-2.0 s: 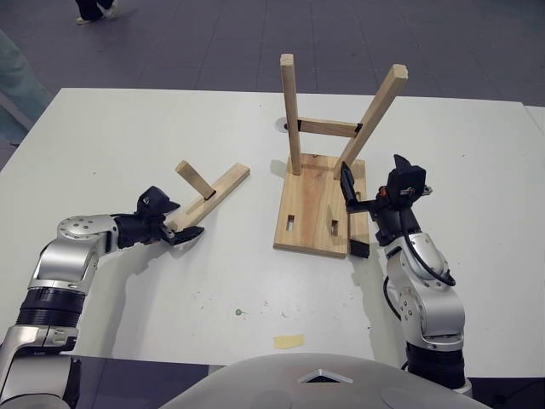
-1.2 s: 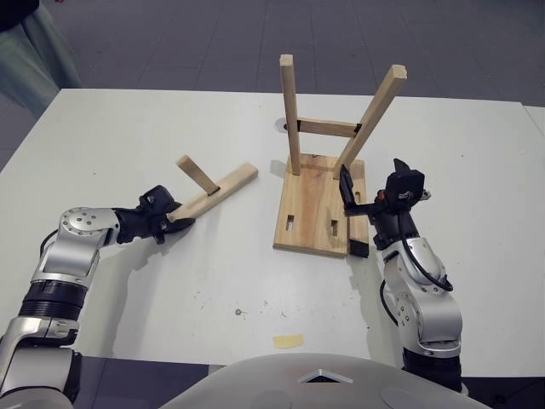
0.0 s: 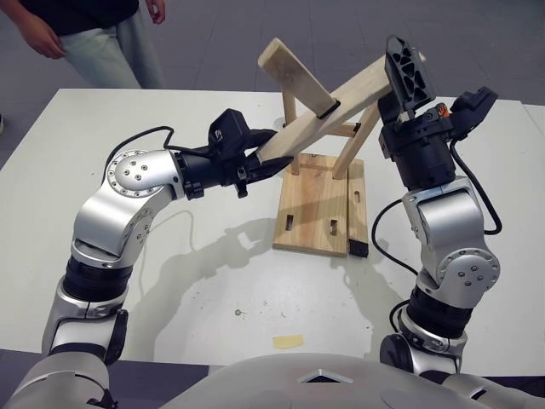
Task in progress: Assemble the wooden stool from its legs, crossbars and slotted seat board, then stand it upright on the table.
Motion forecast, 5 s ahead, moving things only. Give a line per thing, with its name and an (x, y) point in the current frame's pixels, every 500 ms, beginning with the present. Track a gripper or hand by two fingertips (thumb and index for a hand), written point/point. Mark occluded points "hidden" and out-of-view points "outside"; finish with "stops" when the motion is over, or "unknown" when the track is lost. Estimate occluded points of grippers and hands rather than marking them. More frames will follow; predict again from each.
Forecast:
wooden seat board with two legs: (325, 170) (325, 170) (325, 170) (325, 170) (325, 170) (333, 163) (330, 163) (324, 163) (306, 159) (299, 158) (299, 158)
wooden leg with crossbar: (329, 102) (327, 116) (326, 130) (374, 156) (400, 184) (414, 173) (397, 176) (391, 182) (368, 176) (356, 171) (355, 169)
slotted wooden leg: (358, 209) (358, 209) (358, 209) (358, 209) (358, 209) (373, 206) stops
left gripper: (278, 132)/(294, 158) (276, 140)/(290, 166) (275, 148)/(285, 174) (192, 122)/(228, 141) (158, 136)/(207, 147) (169, 144)/(217, 155) (209, 157)/(253, 171) (207, 153)/(251, 168) (209, 141)/(252, 158) (210, 127)/(254, 146) (196, 128)/(241, 143)
right gripper: (393, 37)/(389, 66) (382, 65)/(380, 90) (371, 92)/(371, 113) (419, 126)/(419, 144) (442, 155)/(444, 170) (448, 134)/(456, 147) (414, 142)/(441, 151) (408, 152)/(436, 160) (370, 129)/(401, 128) (431, 48)/(462, 46) (429, 106)/(462, 103)
hand on the left: (61, 46)/(62, 56) (92, 56)/(94, 68) (123, 66)/(126, 79) (156, 47)/(158, 59) (177, 42)/(179, 54) (185, 56)/(186, 67) (166, 57)/(169, 69) (179, 78)/(181, 89) (171, 71)/(173, 82) (161, 55)/(163, 65) outside
hand on the right: (152, 14)/(156, 23) (193, 22)/(196, 31) (233, 29)/(236, 39) (276, 44)/(279, 54) (300, 44)/(302, 53) (293, 48)/(295, 58) (278, 54)/(283, 66) (283, 48)/(285, 57) (266, 37)/(269, 49) (253, 36)/(256, 47) (268, 20)/(270, 26)

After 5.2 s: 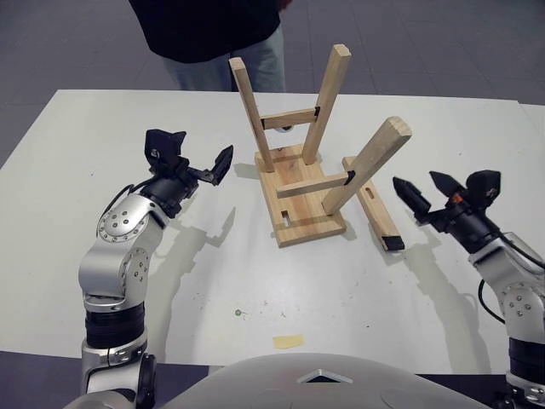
slotted wooden leg: (372, 203) (373, 203) (373, 202) (405, 158) (437, 90) (389, 41) (355, 25) (330, 32) (304, 38) (261, 28) (205, 7)
left gripper: (186, 132)/(232, 145) (196, 144)/(241, 157) (200, 152)/(244, 164) (187, 114)/(232, 117) (178, 54)/(224, 47) (218, 16)/(262, 13) outside outside outside outside outside
right gripper: (393, 177)/(429, 171) (372, 216)/(403, 203) (374, 227)/(396, 214) (404, 182)/(427, 173) (429, 114)/(461, 107) (379, 68)/(425, 49) (347, 58)/(396, 33) (327, 72)/(371, 45) (307, 86)/(347, 57) (352, 61)/(401, 41) (440, 10)/(507, 7)

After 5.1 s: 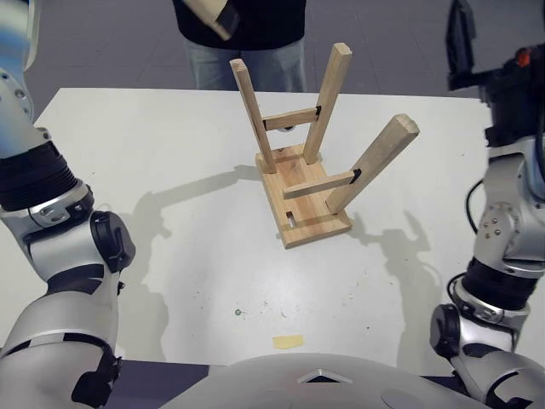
wooden seat board with two legs: (301, 158) (286, 164) (275, 170) (275, 170) (289, 160) (311, 146) (312, 147) (311, 147) (310, 149) (311, 153) (311, 156)
wooden leg with crossbar: (361, 168) (309, 188) (268, 203) (269, 201) (282, 189) (300, 172) (303, 171) (301, 171) (301, 174) (304, 180) (305, 184)
slotted wooden leg: (194, 3) (144, 34) (108, 62) (131, 73) (160, 80) (211, 92) (231, 120) (234, 124) (231, 128) (235, 136) (238, 144)
left gripper: outside outside (48, 1)/(77, 0) (90, 9)/(110, 2) (124, 17)/(144, 9) (178, 31)/(198, 23) (200, 63)/(220, 57) (207, 70)/(229, 63) (203, 77)/(226, 70) (209, 91)/(233, 86) (216, 104)/(241, 100)
right gripper: (457, 0)/(528, 0) (401, 60)/(446, 39) (338, 124)/(361, 88) (265, 194)/(287, 164) (278, 189)/(298, 167) (295, 170)/(318, 154) (298, 168)/(322, 153) (297, 169)/(321, 153) (297, 172)/(320, 156) (300, 180)/(321, 162) (302, 185)/(321, 166)

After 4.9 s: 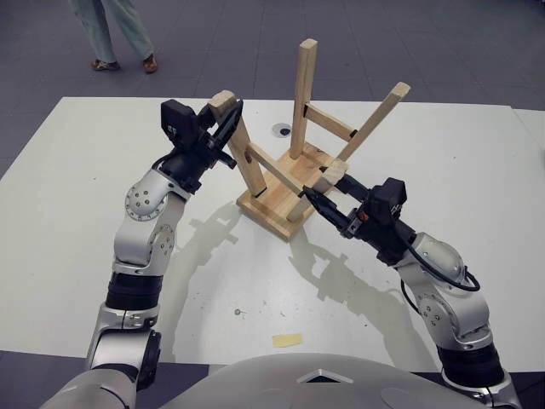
wooden seat board with two legs: (312, 156) (307, 157) (309, 155) (326, 162) (349, 174) (347, 171) (339, 163) (320, 148) stops
wooden leg with crossbar: (306, 185) (301, 180) (303, 180) (313, 192) (326, 209) (326, 206) (320, 197) (278, 175) (283, 175) (290, 175) (290, 175)
slotted wooden leg: (238, 143) (238, 147) (239, 144) (251, 147) (269, 155) (269, 155) (263, 150) (238, 126) (238, 128) stops
left gripper: (216, 103)/(242, 100) (216, 106)/(239, 102) (217, 104)/(241, 100) (231, 105)/(257, 104) (252, 110)/(278, 113) (252, 112)/(278, 114) (244, 109)/(270, 111) (208, 88)/(241, 104) (207, 25)/(254, 48) (226, 7)/(275, 28) (130, 0)/(181, 0)
right gripper: (303, 187)/(321, 167) (297, 181)/(318, 164) (336, 78)/(372, 88) (330, 61)/(366, 65) (279, 143)/(301, 117) (297, 127)/(320, 106) (364, 35)/(388, 27) (393, 0)/(430, 0) (364, 12)/(401, 17) (336, 32)/(375, 46) (425, 35)/(475, 45)

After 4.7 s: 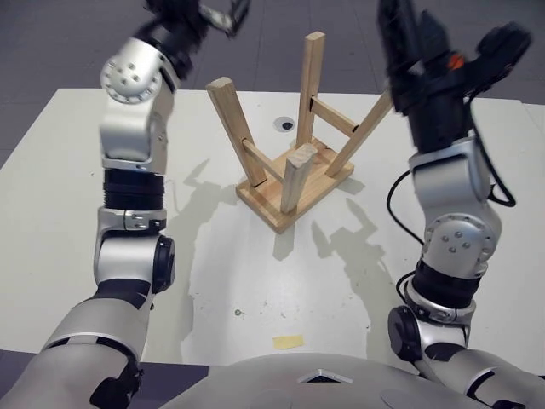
wooden seat board with two legs: (317, 147) (318, 147) (309, 155) (300, 160) (305, 161) (300, 170) (295, 180) (290, 189) (294, 181) (297, 173) (301, 169)
wooden leg with crossbar: (290, 175) (290, 175) (252, 180) (222, 179) (224, 180) (227, 166) (229, 153) (232, 140) (240, 131) (249, 122) (254, 116)
slotted wooden leg: (238, 131) (238, 131) (220, 130) (342, 162) (345, 166) (351, 165) (356, 164) (362, 164) (357, 147) (353, 130) (352, 120)
left gripper: (200, 0)/(250, 0) (83, 0)/(135, 0) (128, 111)/(170, 120) (143, 161)/(175, 193) (221, 183)/(248, 217) (228, 183)/(250, 211) (236, 184)/(252, 205) (243, 184)/(254, 199) (237, 166)/(251, 184) (231, 149)/(249, 169) (229, 146)/(247, 166)
right gripper: (384, 0)/(425, 10) (452, 58)/(508, 68) (347, 149)/(376, 123) (350, 205)/(374, 180) (307, 212)/(328, 182) (316, 212)/(334, 190) (324, 211)/(339, 197) (332, 210)/(345, 204) (343, 204)/(356, 191) (354, 197)/(368, 177) (360, 192)/(374, 172)

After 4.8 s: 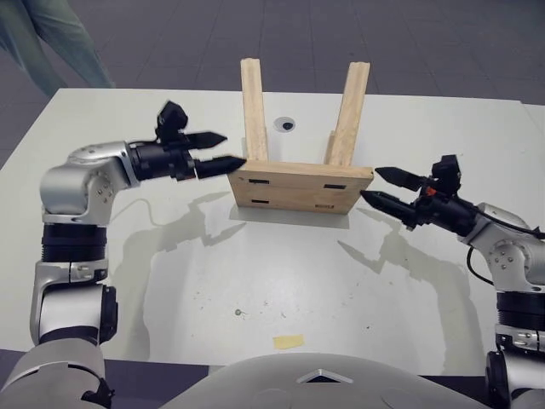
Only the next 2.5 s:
wooden seat board with two legs: (299, 169) (303, 168) (308, 168) (316, 125) (310, 71) (295, 55)
wooden leg with crossbar: (254, 117) (255, 115) (257, 113) (266, 87) (262, 66) (249, 61)
slotted wooden leg: (350, 120) (355, 119) (361, 119) (364, 94) (343, 66) (317, 53)
left gripper: (227, 138)/(247, 160) (232, 158)/(247, 175) (236, 177)/(248, 189) (239, 129)/(249, 133) (238, 61)/(248, 61) (233, 43)/(244, 43)
right gripper: (360, 193)/(375, 169) (359, 190)/(374, 176) (357, 188)/(373, 183) (387, 130)/(391, 140) (410, 95)/(405, 117) (403, 114)/(399, 142)
hand on the left: outside outside (159, 24)/(153, 32) (159, 32)/(160, 41) (200, 16)/(200, 27) (230, 5)/(227, 14)

